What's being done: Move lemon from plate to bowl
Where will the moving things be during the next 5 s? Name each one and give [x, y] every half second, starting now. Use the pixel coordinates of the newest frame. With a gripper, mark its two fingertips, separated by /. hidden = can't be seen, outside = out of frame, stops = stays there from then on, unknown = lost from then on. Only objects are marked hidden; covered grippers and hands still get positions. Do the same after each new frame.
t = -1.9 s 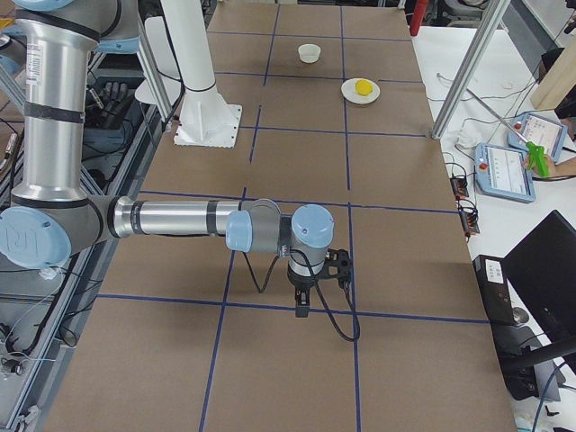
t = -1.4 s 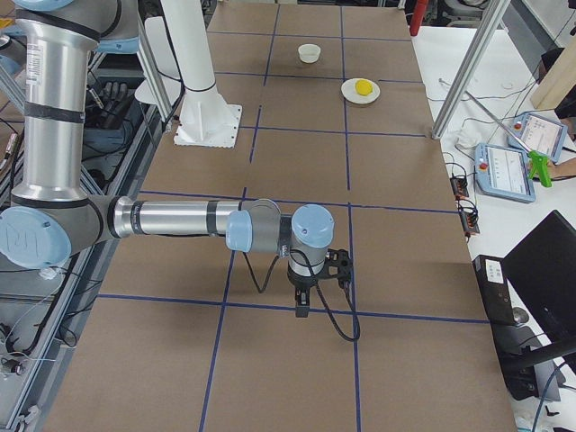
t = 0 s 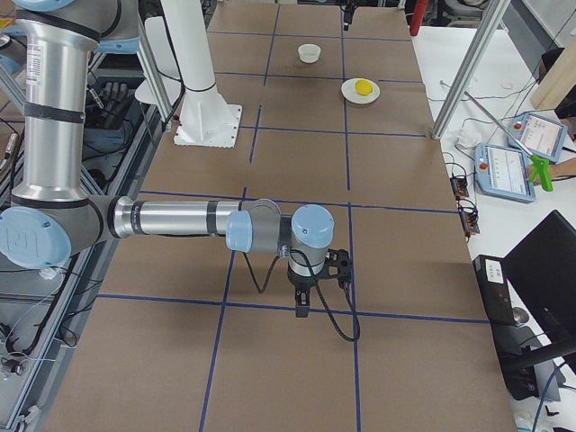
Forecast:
yellow lemon: [364, 87] [364, 87] [364, 87] [364, 87] [364, 87] [365, 85] [367, 80] [356, 67] [339, 51] [328, 45] [319, 44]
right gripper: [346, 31]/[347, 23] [353, 54]/[354, 47] [358, 72]/[359, 64] [360, 80]/[360, 72] [362, 88]/[362, 81] [364, 92]/[364, 84] [367, 87]/[367, 79] [354, 74]/[355, 66] [338, 58]/[339, 50] [326, 51]/[327, 44] [317, 50]/[318, 43]

